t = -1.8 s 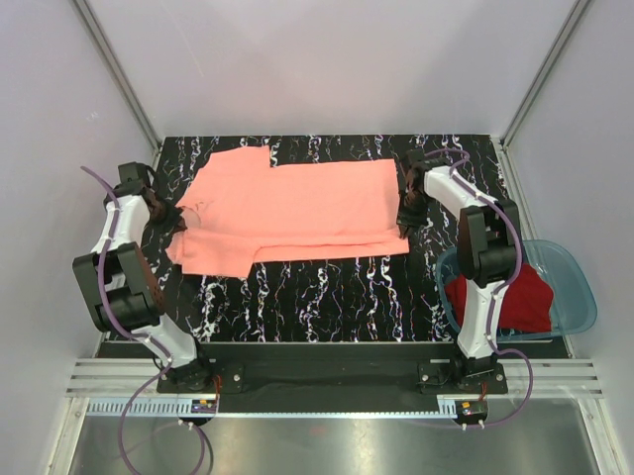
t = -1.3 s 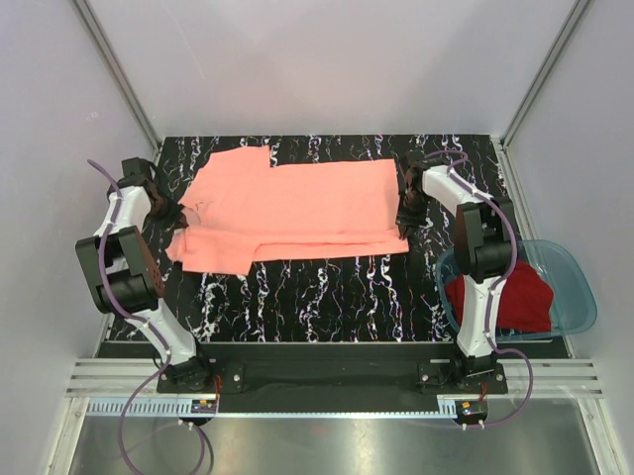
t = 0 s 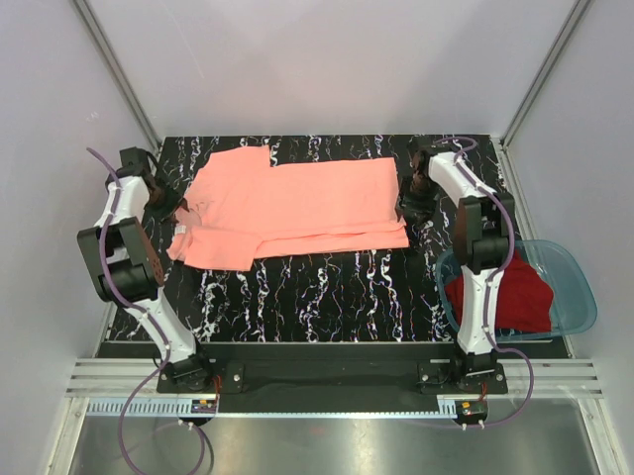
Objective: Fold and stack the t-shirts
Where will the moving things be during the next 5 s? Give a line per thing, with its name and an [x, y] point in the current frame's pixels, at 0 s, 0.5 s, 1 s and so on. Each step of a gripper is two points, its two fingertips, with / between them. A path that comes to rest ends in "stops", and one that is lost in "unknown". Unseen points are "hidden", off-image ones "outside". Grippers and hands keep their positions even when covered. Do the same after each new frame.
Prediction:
robot's left gripper: [178, 220]/[186, 210] [215, 229]/[217, 228] [264, 232]/[265, 232] [269, 237]/[269, 237] [269, 242]/[269, 242] [271, 215]/[271, 215] [282, 228]/[282, 228] [286, 245]/[286, 245] [285, 248]/[285, 248] [286, 239]/[286, 239] [277, 234]/[277, 234]
robot's right gripper: [400, 221]/[417, 225] [399, 233]/[400, 233] [398, 239]/[398, 239] [396, 239]/[396, 239] [396, 242]/[396, 242] [396, 242]/[396, 242] [391, 228]/[397, 230] [347, 229]/[359, 231] [353, 222]/[370, 225] [368, 217]/[387, 218] [375, 235]/[375, 235]

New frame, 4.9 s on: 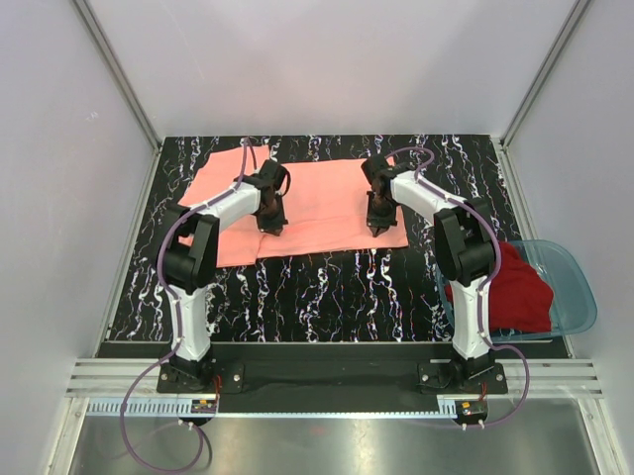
salmon pink t-shirt: [285, 208] [285, 208] [285, 208] [285, 208] [286, 208] [293, 209] [302, 210] stops
robot's left gripper: [278, 233]/[278, 233] [266, 233]/[266, 233] [266, 217]/[266, 217] [196, 203]/[203, 200] [174, 247]/[178, 243] [190, 249]/[191, 247] [197, 264]/[198, 263] [206, 235]/[209, 231] [209, 243]/[213, 239] [208, 251]/[213, 247] [211, 254]/[216, 249]
robot's right gripper: [376, 235]/[376, 235] [376, 237]/[376, 237] [375, 237]/[375, 237] [358, 218]/[364, 219] [344, 235]/[356, 236] [354, 238]/[365, 238] [367, 234]/[378, 235] [323, 216]/[338, 219] [287, 231]/[298, 235] [280, 236]/[290, 241] [277, 242]/[285, 246]

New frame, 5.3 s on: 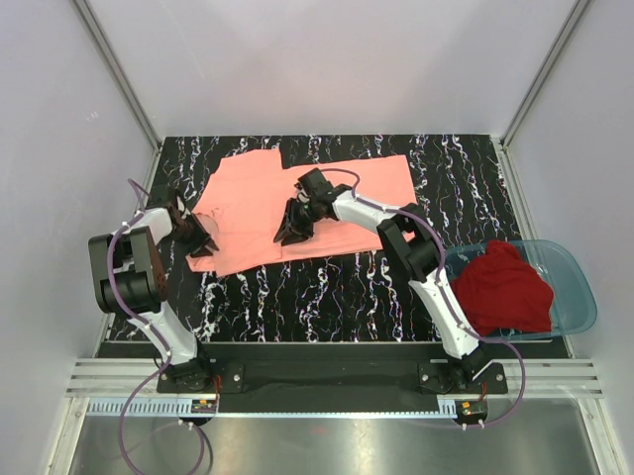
salmon pink t-shirt: [303, 210] [303, 210] [304, 209] [304, 209] [304, 209] [304, 209] [304, 209] [304, 209] [306, 210] [309, 221] [310, 224]
robot's left gripper: [212, 252]/[217, 248] [214, 249]/[218, 245] [216, 242]/[216, 242] [215, 234]/[215, 234] [206, 238]/[211, 234] [220, 241]/[224, 237] [222, 250]/[226, 247] [227, 233]/[240, 226] [235, 253]/[246, 247] [228, 267]/[239, 259] [199, 181]/[209, 175]
robot's right gripper: [276, 241]/[282, 244] [274, 237]/[277, 239] [275, 236]/[275, 236] [275, 236]/[275, 236] [279, 233]/[282, 235] [271, 236]/[275, 236] [277, 252]/[278, 253] [338, 225]/[359, 225] [375, 234]/[393, 236] [380, 256]/[400, 260] [396, 175]/[417, 183]

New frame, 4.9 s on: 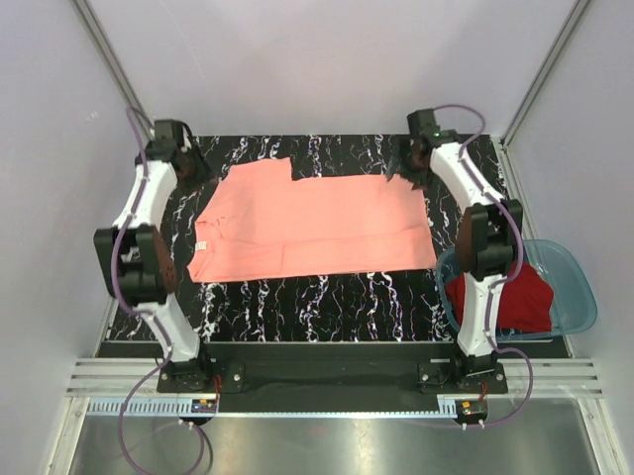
robot's left gripper: [202, 189]/[214, 182] [202, 202]/[212, 198] [205, 196]/[214, 193] [216, 184]/[225, 180] [223, 184]/[231, 181] [223, 184]/[229, 182] [224, 185]/[229, 183] [227, 185]/[229, 184] [226, 184]/[226, 184] [224, 176]/[224, 176] [218, 192]/[218, 192]
robot's right gripper: [389, 182]/[412, 190] [415, 184]/[429, 191] [413, 181]/[426, 187] [411, 179]/[424, 185] [412, 176]/[425, 183] [413, 171]/[423, 177] [413, 173]/[419, 176] [415, 176]/[416, 176] [415, 175]/[415, 175] [418, 173]/[418, 173] [423, 178]/[423, 178]

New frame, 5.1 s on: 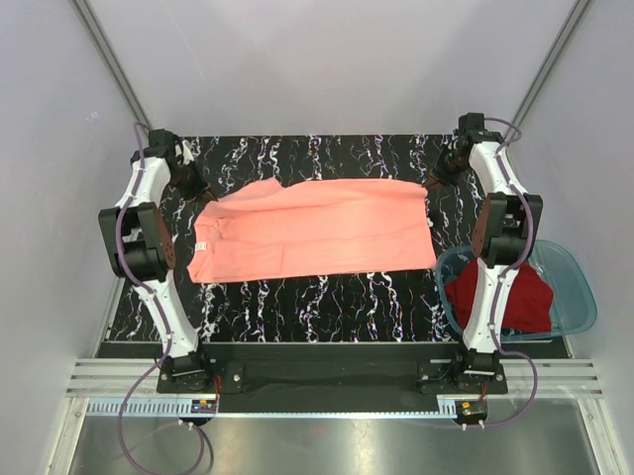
salmon pink t-shirt: [312, 231] [308, 243] [309, 240] [311, 225] [309, 228] [307, 239] stops
robot's left gripper: [216, 199]/[216, 199] [208, 223]/[208, 223] [208, 218]/[208, 218] [215, 186]/[215, 186] [215, 195]/[215, 195] [208, 220]/[208, 220] [206, 228]/[207, 227] [190, 212]/[207, 203] [226, 199]/[242, 193] [239, 197]/[246, 194] [240, 205]/[253, 200]
robot's right gripper: [424, 187]/[424, 187] [426, 207]/[426, 207] [427, 192]/[427, 192] [418, 166]/[418, 166] [419, 180]/[419, 180] [424, 199]/[424, 199] [425, 208]/[425, 208] [417, 198]/[432, 207] [334, 178]/[345, 188] [313, 192]/[321, 204] [310, 199]/[319, 210]

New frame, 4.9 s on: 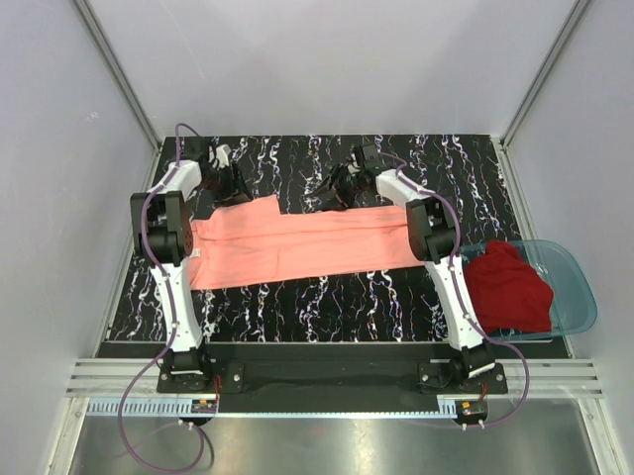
robot's left gripper: [239, 205]/[253, 199] [249, 201]/[249, 201] [252, 205]/[252, 205] [247, 240]/[247, 240] [244, 245]/[244, 245] [231, 232]/[235, 230] [237, 242]/[239, 241] [238, 243]/[240, 242] [237, 227]/[244, 224] [258, 215]/[277, 212] [263, 239]/[284, 240]
robot's right gripper: [311, 198]/[319, 209] [305, 204]/[314, 215] [303, 208]/[312, 218] [304, 222]/[314, 231] [313, 208]/[331, 214] [359, 224]/[368, 225] [370, 220]/[380, 221] [381, 216]/[392, 218] [388, 202]/[402, 205] [362, 203]/[379, 207] [342, 206]/[360, 211]

